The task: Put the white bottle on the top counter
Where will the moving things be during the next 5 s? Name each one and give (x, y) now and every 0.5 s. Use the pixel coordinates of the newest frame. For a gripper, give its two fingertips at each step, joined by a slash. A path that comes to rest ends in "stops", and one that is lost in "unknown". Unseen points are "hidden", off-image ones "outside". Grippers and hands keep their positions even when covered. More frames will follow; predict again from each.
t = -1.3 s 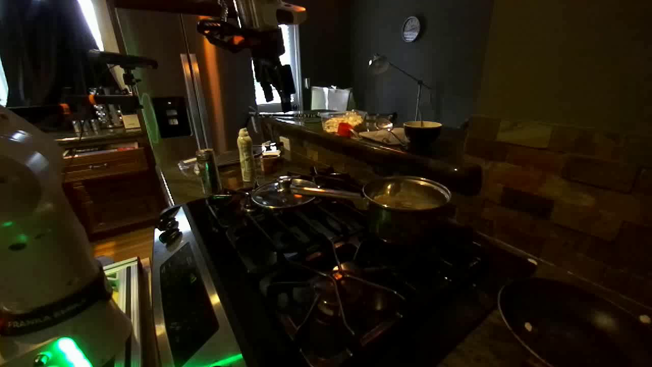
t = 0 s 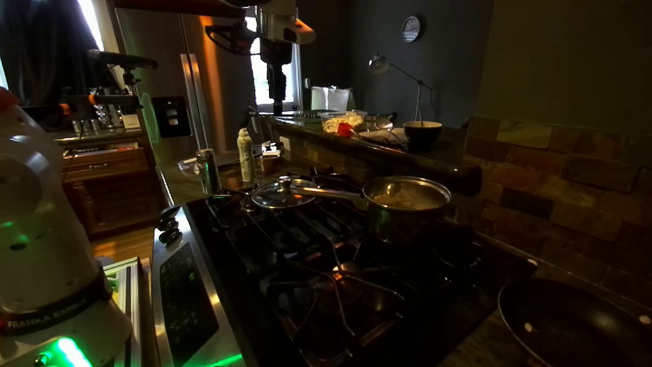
gripper: (279, 113)/(274, 100) (280, 113)/(274, 99) (283, 113)/(281, 96) (269, 123)/(271, 106) (266, 123)/(268, 105) (259, 133)/(268, 120) (257, 136)/(269, 124) (249, 137)/(264, 134) (247, 139)/(262, 138) (244, 139)/(260, 140) (239, 141)/(255, 143)

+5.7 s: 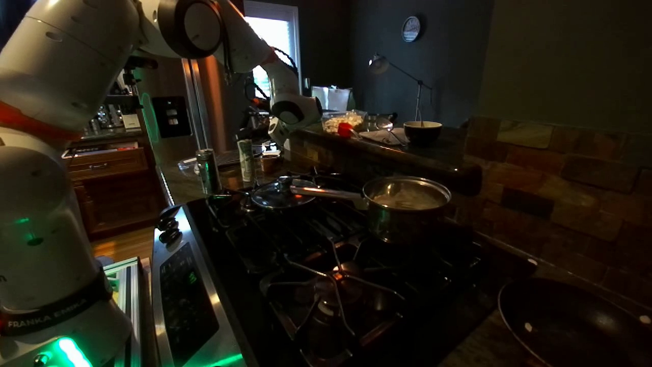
white spray bottle: (246, 156) (245, 156) (245, 156) (249, 149) (244, 149) (254, 142) (270, 119) (272, 114) (314, 103) (350, 98) (384, 98)
gripper: (234, 141)/(249, 142) (234, 145)/(248, 144) (235, 146)/(244, 145) (239, 141)/(248, 139) (239, 138)/(251, 135) (241, 130)/(254, 127) (256, 105)/(270, 102) (256, 101)/(271, 98) (302, 88)/(319, 86) (328, 83)/(346, 81) (382, 80)/(401, 80)

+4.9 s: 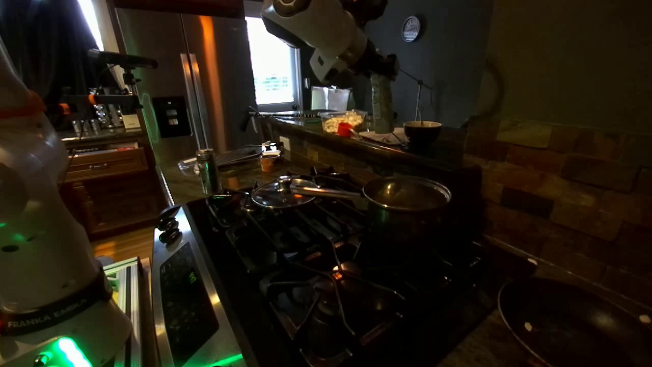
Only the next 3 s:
white spray bottle: (381, 98) (402, 102) (420, 96) (430, 103) (434, 108) (435, 112) (436, 117)
gripper: (375, 79)/(393, 79) (396, 82)/(414, 83) (413, 77)/(432, 77) (427, 88)/(445, 89) (431, 94)/(449, 96) (430, 100)/(448, 102) (423, 99)/(451, 102)

